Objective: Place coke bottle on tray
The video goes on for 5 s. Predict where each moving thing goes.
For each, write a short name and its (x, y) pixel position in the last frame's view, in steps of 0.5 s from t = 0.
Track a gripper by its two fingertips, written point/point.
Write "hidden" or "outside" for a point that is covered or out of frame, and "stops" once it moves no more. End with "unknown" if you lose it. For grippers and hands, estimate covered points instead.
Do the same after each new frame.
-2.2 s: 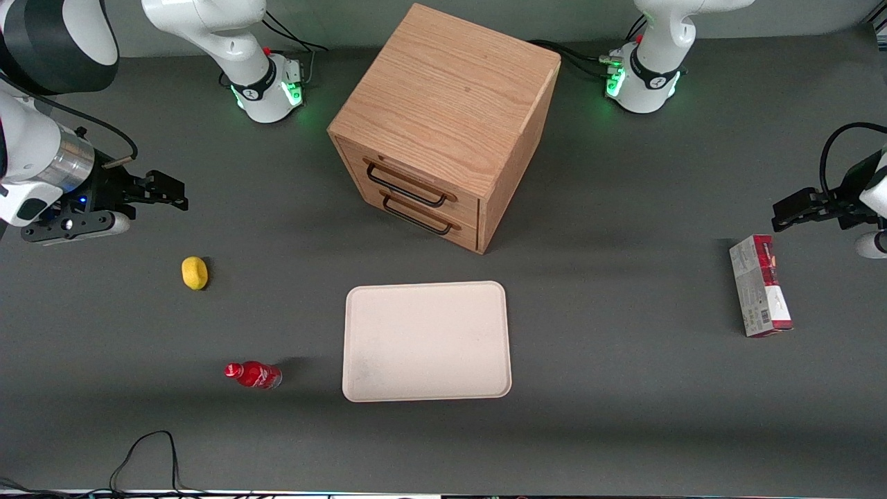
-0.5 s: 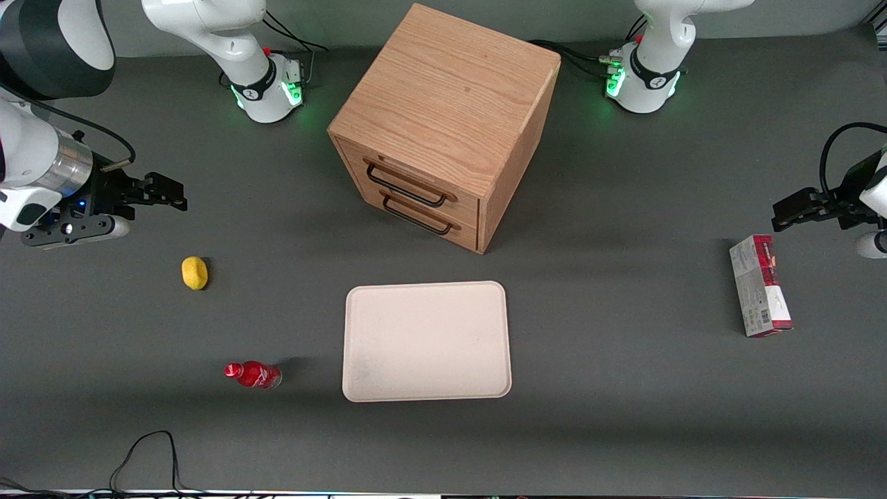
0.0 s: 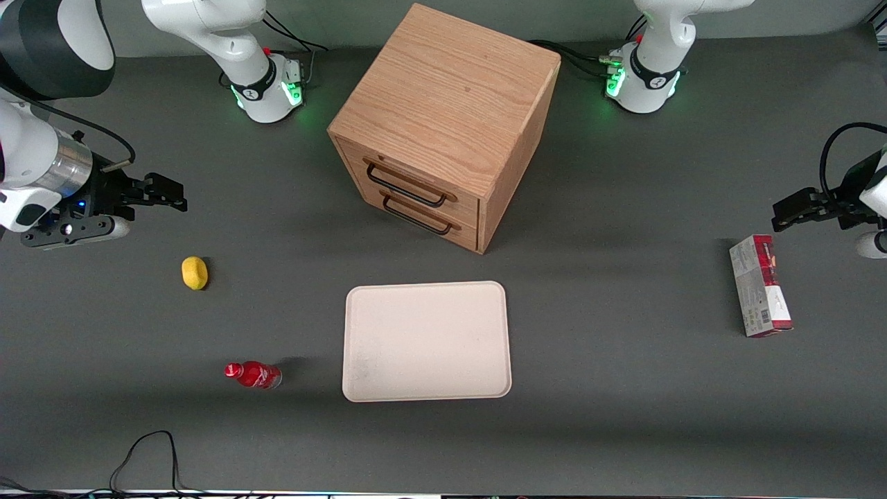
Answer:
red coke bottle: (255, 374) (255, 374) (255, 374) (255, 374) (255, 374) (255, 374) (255, 374) (251, 366) (233, 330) (200, 274) (229, 273)
gripper: (136, 216)/(184, 207) (134, 239)/(183, 231) (159, 328)/(206, 322) (207, 364)/(251, 358) (212, 379)/(255, 374) (214, 380)/(256, 375) (227, 373)/(249, 370) (231, 370)/(246, 368) (202, 332)/(218, 330) (162, 266)/(180, 264) (178, 256)/(194, 255)

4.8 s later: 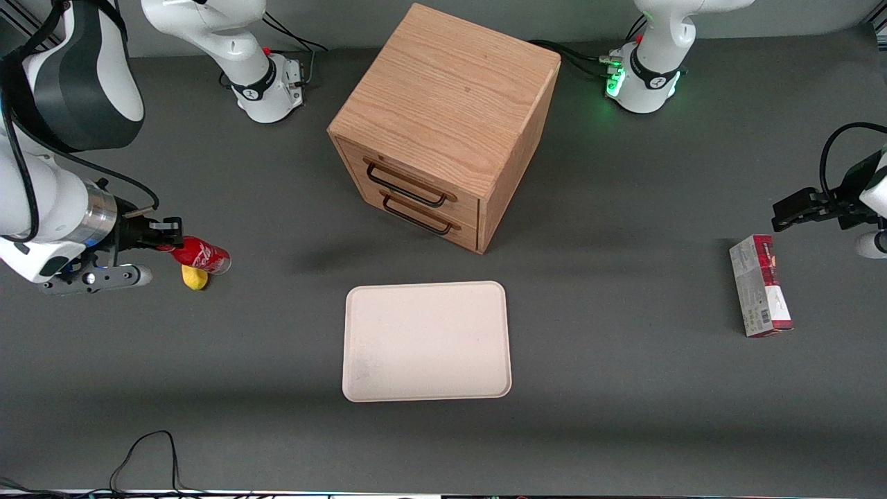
red coke bottle: (198, 255) (261, 293) (333, 344) (361, 362) stops
gripper: (164, 246)/(181, 244) (227, 285)/(243, 285) (311, 335)/(325, 338) (339, 350)/(352, 353) (341, 351)/(355, 354) (341, 351)/(356, 354) (326, 348)/(367, 358) (326, 348)/(367, 358) (325, 346)/(366, 357) (231, 304)/(278, 306) (166, 235)/(214, 228)

